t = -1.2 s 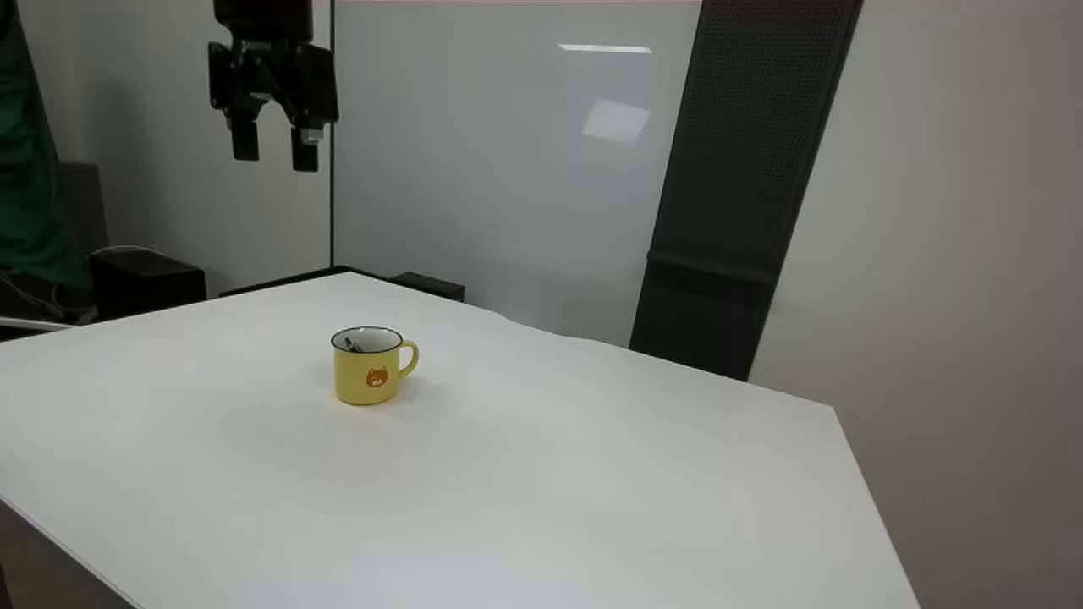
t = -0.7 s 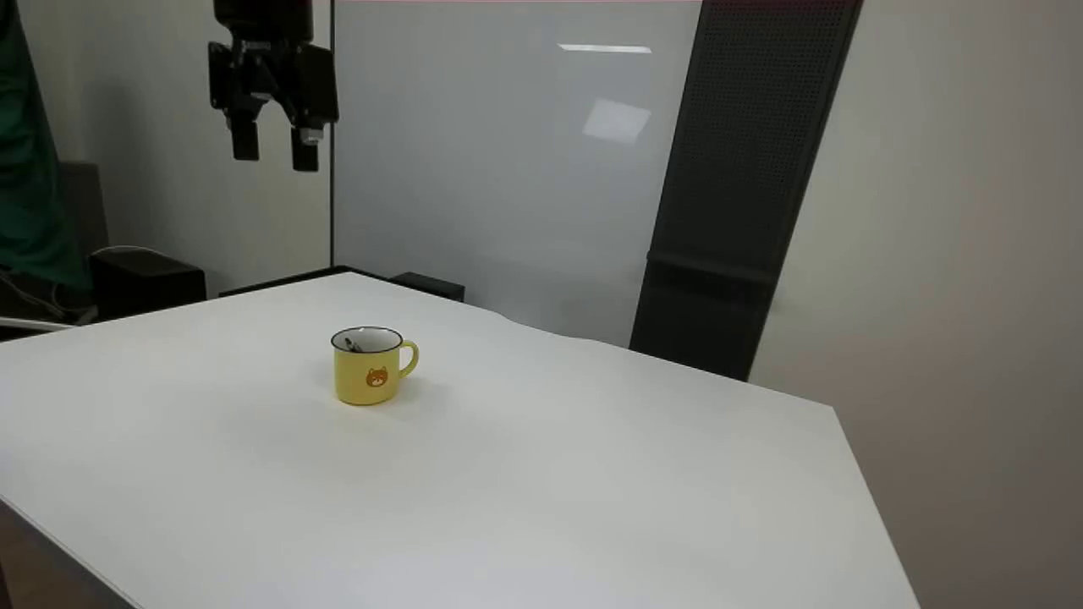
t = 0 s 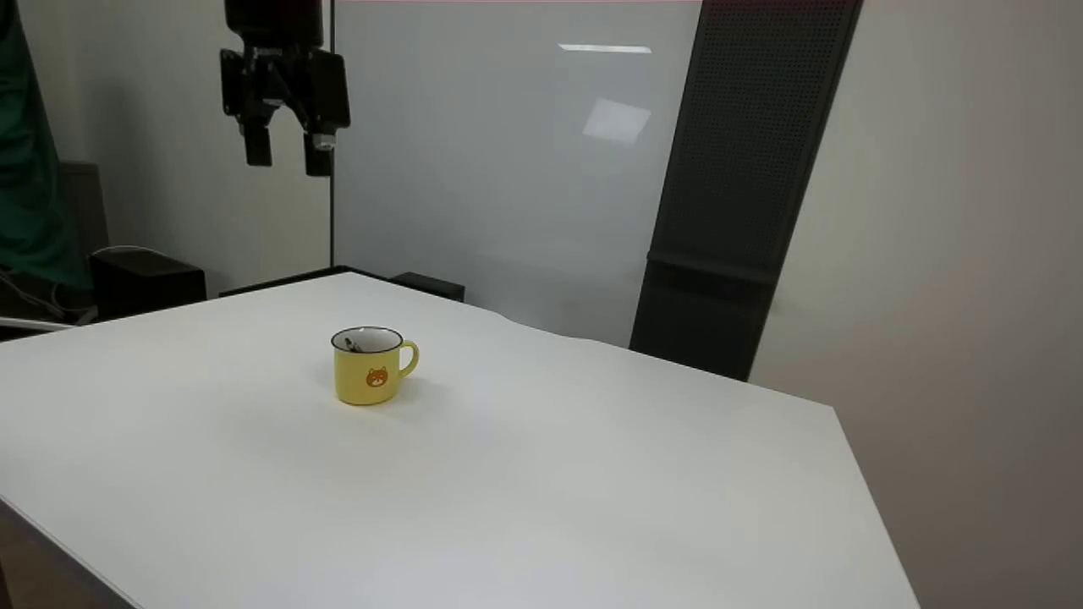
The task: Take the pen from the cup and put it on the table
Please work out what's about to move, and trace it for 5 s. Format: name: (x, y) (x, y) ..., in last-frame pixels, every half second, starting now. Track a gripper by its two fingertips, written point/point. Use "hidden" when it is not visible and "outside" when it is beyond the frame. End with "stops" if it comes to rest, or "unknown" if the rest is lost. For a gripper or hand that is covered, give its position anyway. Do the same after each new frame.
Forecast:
black pen: (366, 362) (366, 362) (366, 362) (366, 362) (366, 362) (366, 362) (366, 362) (367, 362) (371, 358) (377, 332) (401, 265)
gripper: (320, 174)/(264, 165) (392, 253)/(335, 239) (398, 296)/(340, 278) (387, 315)/(330, 297) (391, 319)/(331, 306) (384, 336)/(322, 324) (378, 348)/(318, 337) (366, 356)/(336, 351) (360, 351)/(348, 349) (366, 325)/(355, 324) (393, 246)/(381, 247)

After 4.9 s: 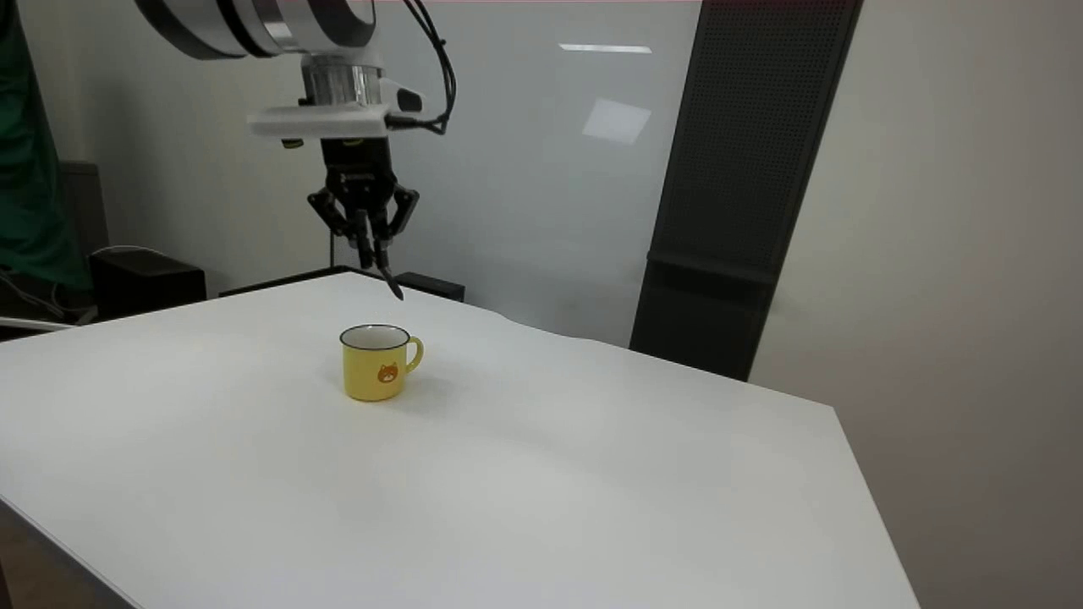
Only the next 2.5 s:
black pen: (387, 276) (436, 241) (448, 298) (446, 340) (413, 394) hidden
gripper: (381, 266)/(369, 266) (426, 230)/(415, 234) (431, 298)/(419, 299) (433, 347)/(422, 343) (394, 423)/(383, 417) (401, 452)/(380, 439)

